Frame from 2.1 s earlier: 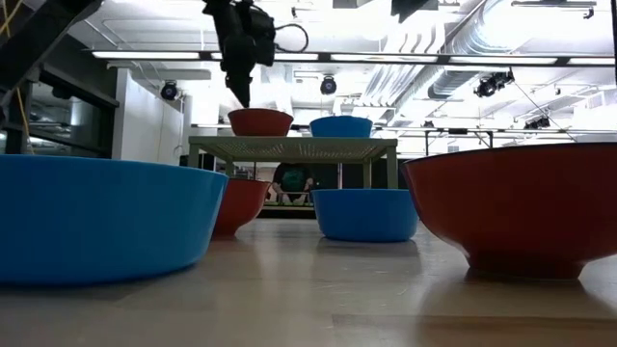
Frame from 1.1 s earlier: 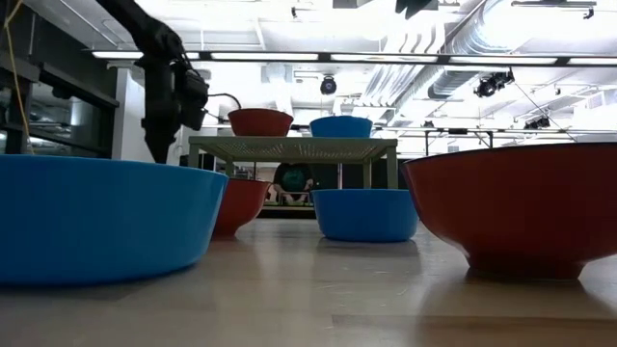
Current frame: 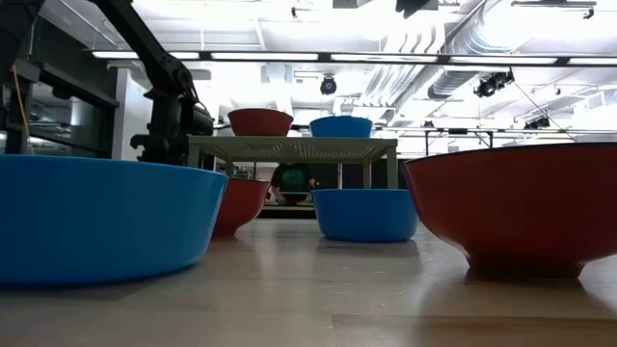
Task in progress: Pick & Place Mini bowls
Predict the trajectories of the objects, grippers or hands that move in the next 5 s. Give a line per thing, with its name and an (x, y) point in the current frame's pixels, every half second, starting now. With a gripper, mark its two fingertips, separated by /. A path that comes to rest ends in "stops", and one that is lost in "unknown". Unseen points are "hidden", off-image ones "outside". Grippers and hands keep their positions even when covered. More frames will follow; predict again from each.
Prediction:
red mini bowl: hidden hidden hidden (151, 143) (195, 99) (234, 83) (250, 88) (256, 100) (259, 107) (260, 110) (262, 113)
robot's left gripper: (161, 197)/(155, 193) (159, 206)/(155, 204) (147, 199)/(146, 199) (156, 154)/(156, 154) (203, 106)/(203, 105) (232, 94)/(232, 94) (243, 100)/(243, 100) (244, 114)/(245, 113) (246, 116)/(247, 115) stops

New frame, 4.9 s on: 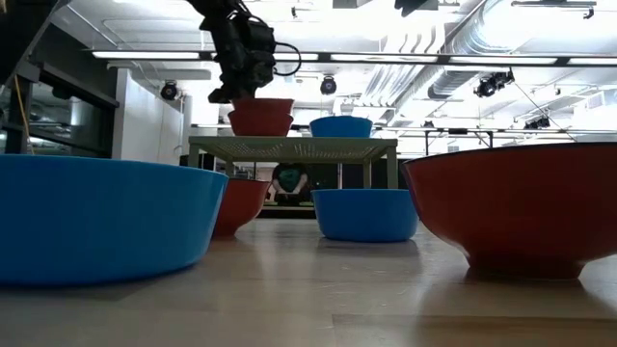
robot's left gripper: (249, 119)/(249, 119) (247, 119)/(247, 119) (245, 122)/(245, 122) (247, 123)/(250, 120) (248, 121)/(250, 119) (247, 122)/(253, 116) (250, 112)/(258, 103) (257, 91)/(260, 86) (261, 57)/(261, 52) (233, 55)/(232, 46) (192, 39)/(188, 27)

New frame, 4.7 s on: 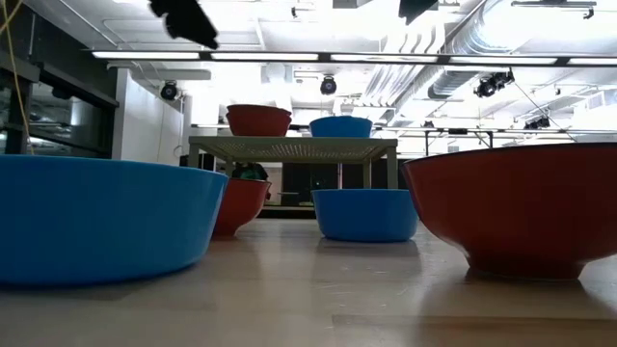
robot's left gripper: (212, 48)/(211, 38) (184, 53)/(181, 42) (187, 72)/(184, 61) (185, 78)/(182, 66) stops
robot's right gripper: (402, 20)/(407, 26) (400, 18)/(406, 25) (400, 14)/(404, 22) (421, 33)/(422, 40) (465, 88)/(465, 97) (593, 113)/(577, 133) outside outside outside outside outside

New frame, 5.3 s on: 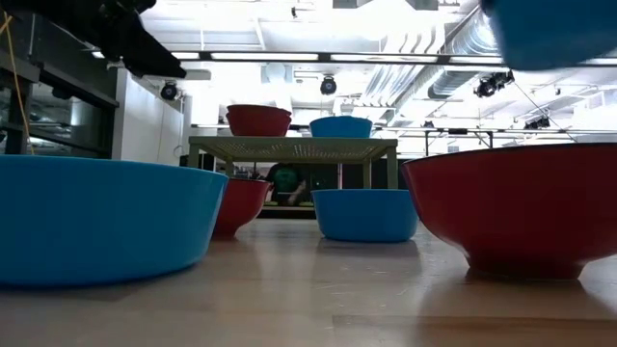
blue mini bowl: (559, 22) (413, 30) (352, 84) (343, 104) (343, 118) (343, 123) stops
robot's left gripper: (184, 72)/(178, 63) (179, 56)/(172, 46) (179, 55)/(172, 46) (178, 53)/(169, 42) (178, 52)/(168, 41) (178, 51)/(168, 41) (185, 34)/(177, 21) (190, 25)/(186, 12) (190, 29)/(187, 15) (191, 27)/(189, 14) (192, 23)/(190, 9)
robot's right gripper: (566, 48)/(566, 48) (429, 49)/(429, 49) (365, 91)/(365, 91) (364, 109)/(364, 109) (364, 117)/(364, 117) (357, 111)/(368, 118) (354, 90)/(359, 95) (341, 65)/(341, 65) (358, 60)/(358, 60) (361, 64)/(361, 64) (353, 79)/(353, 79)

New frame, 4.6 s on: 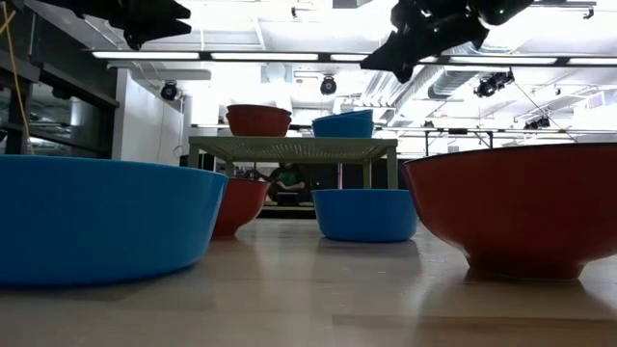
robot's left gripper: (191, 27)/(190, 14) (192, 23)/(190, 9) (192, 23)/(190, 10) (192, 23)/(190, 9) (192, 22)/(190, 8) (192, 22)/(190, 7) (192, 21)/(190, 7) (192, 21)/(190, 7) (189, 6)/outside outside outside
robot's right gripper: (359, 65)/(359, 65) (351, 82)/(351, 82) (354, 92)/(354, 92) (354, 94)/(354, 94) (355, 93)/(355, 93) (350, 99)/(350, 99) (349, 99)/(349, 99) (370, 76)/(370, 76) (397, 73)/(397, 73) (409, 86)/(409, 86) (412, 107)/(412, 107)

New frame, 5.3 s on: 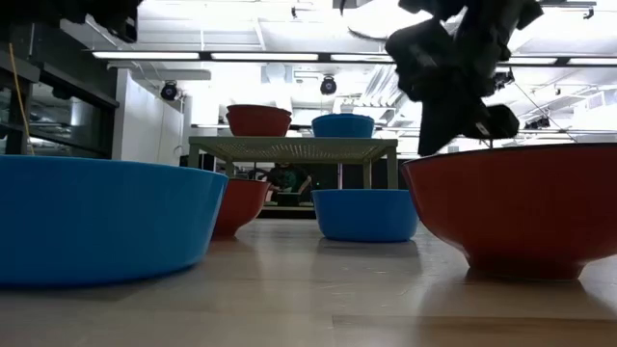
blue mini bowl: (365, 215) (371, 215) (381, 214) (396, 147) (409, 62) (416, 25) (402, 31) (382, 52) (367, 76) (351, 99) (345, 113)
robot's left gripper: outside outside outside outside outside outside (160, 13)/outside (163, 28)/(144, 9) (166, 41)/(151, 24) stops
robot's right gripper: (424, 154)/(425, 155) (409, 188)/(430, 200) (415, 210)/(423, 214) (419, 169)/(420, 169) (422, 77)/(422, 77) (425, 41)/(425, 41) (408, 51)/(408, 51) (381, 62)/(381, 62) (363, 85)/(363, 85) (361, 117)/(361, 117) (357, 115)/(360, 118)

